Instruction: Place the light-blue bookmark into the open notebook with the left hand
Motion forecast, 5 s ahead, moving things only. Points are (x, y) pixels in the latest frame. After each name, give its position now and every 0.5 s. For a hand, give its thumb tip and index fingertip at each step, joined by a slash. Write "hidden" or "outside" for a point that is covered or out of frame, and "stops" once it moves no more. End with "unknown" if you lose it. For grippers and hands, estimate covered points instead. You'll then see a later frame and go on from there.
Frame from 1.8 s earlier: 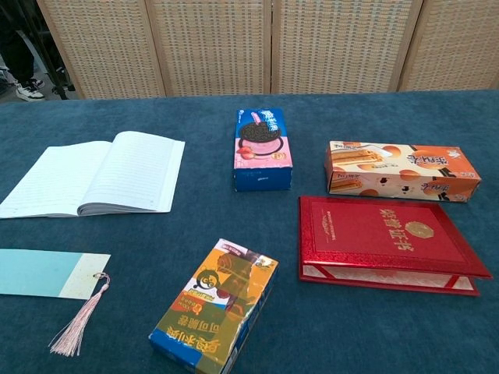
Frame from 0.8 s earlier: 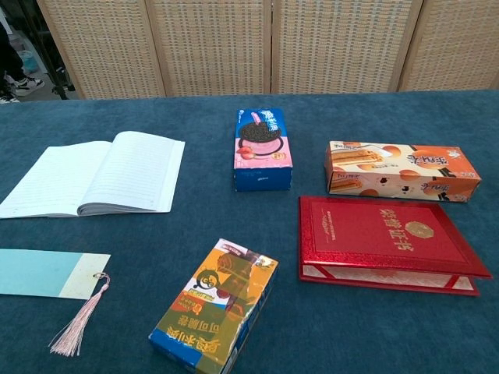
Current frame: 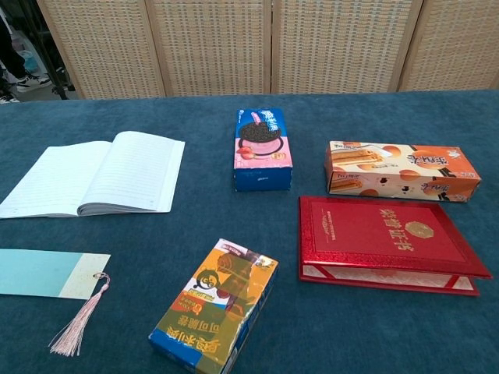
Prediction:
five-fingered robot hand: outside outside (0, 269)/(15, 214) (0, 284)/(34, 230) (0, 290)/(46, 235) (0, 293)/(50, 237) (0, 295)/(50, 241) (0, 298)/(50, 245) (0, 298)/(49, 247) (0, 297)/(49, 249) (0, 293)/(47, 248)

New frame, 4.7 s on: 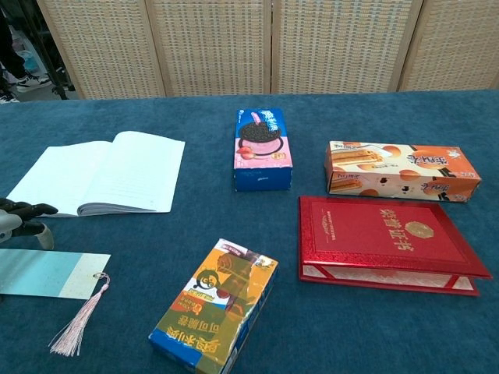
light-blue bookmark with pink tassel: (45, 274) (44, 272) (43, 266) (37, 232) (30, 205) (27, 174) (35, 156) (35, 149) (30, 146) (33, 139) (38, 124)
five-fingered robot hand: (0, 296)/(48, 249) (0, 291)/(46, 247) (0, 287)/(44, 243) (0, 251)/(31, 210) (0, 221)/(16, 184) (0, 192)/(8, 163) (7, 177)/(24, 147) (7, 171)/(21, 141) (4, 168)/(10, 140) (13, 161)/(13, 134) (26, 144)/(22, 118)

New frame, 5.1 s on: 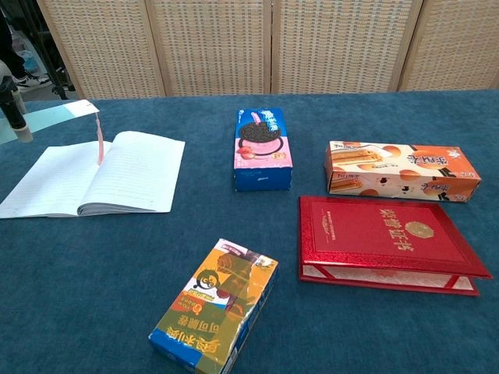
light-blue bookmark with pink tassel: (39, 120) (37, 107) (42, 112) (46, 111) (48, 133) (45, 152) (50, 182) stops
five-fingered robot hand: (28, 140)/(23, 114) (28, 128)/(20, 100) (37, 131)/(29, 104) (41, 130)/(33, 103) (42, 152)/(37, 125) (38, 167)/(31, 135) (53, 175)/(39, 122) (77, 139)/(72, 89) (47, 108)/(79, 59) (0, 168)/(45, 131) (0, 206)/(22, 168)

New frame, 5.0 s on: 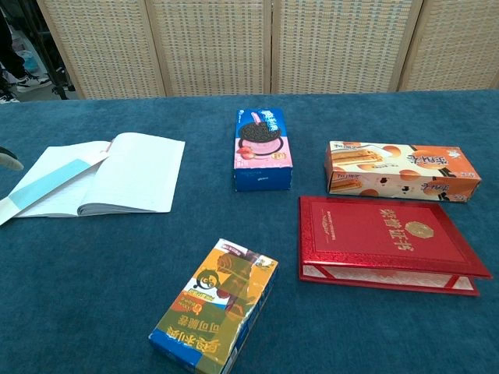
light-blue bookmark with pink tassel: (50, 182) (50, 182) (50, 182) (50, 182) (50, 182) (53, 183) (60, 182) (66, 180) (71, 178) (78, 175) (85, 175)
five-fingered robot hand: (0, 206)/(22, 168) (0, 217)/(39, 180) (0, 218)/(32, 182) (0, 230)/(13, 193) (0, 235)/(8, 201) (0, 237)/(14, 207) (0, 235)/(25, 209) (0, 231)/(34, 207) (0, 226)/(41, 205) (6, 222)/(53, 203) (20, 224)/(64, 204)

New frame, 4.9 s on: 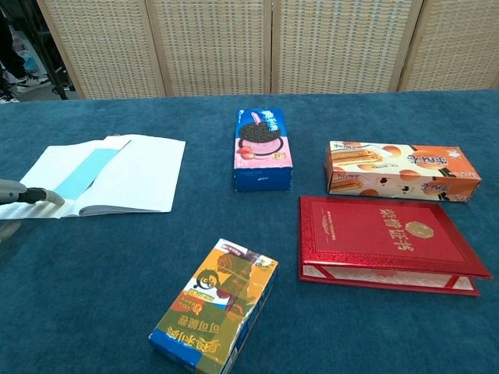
five-fingered robot hand: (20, 224)/(63, 203) (23, 226)/(66, 207) (29, 218)/(69, 200) (28, 199)/(69, 180) (11, 157)/(57, 142) (30, 142)/(74, 136) (51, 137)/(91, 135) (60, 136)/(95, 135) (70, 147)/(103, 145) (66, 155)/(98, 152) (55, 157)/(87, 155)

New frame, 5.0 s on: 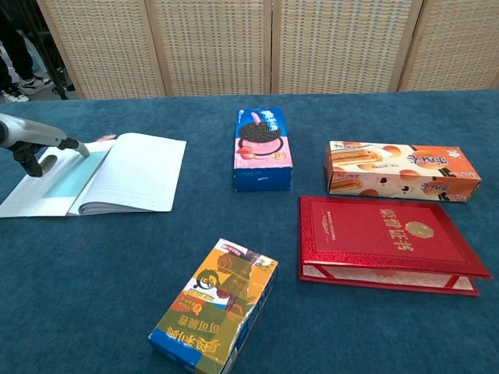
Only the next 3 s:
five-fingered robot hand: (55, 157)/(87, 155) (50, 155)/(80, 154) (56, 157)/(84, 155) (61, 155)/(88, 153) (53, 121)/(83, 102) outside outside

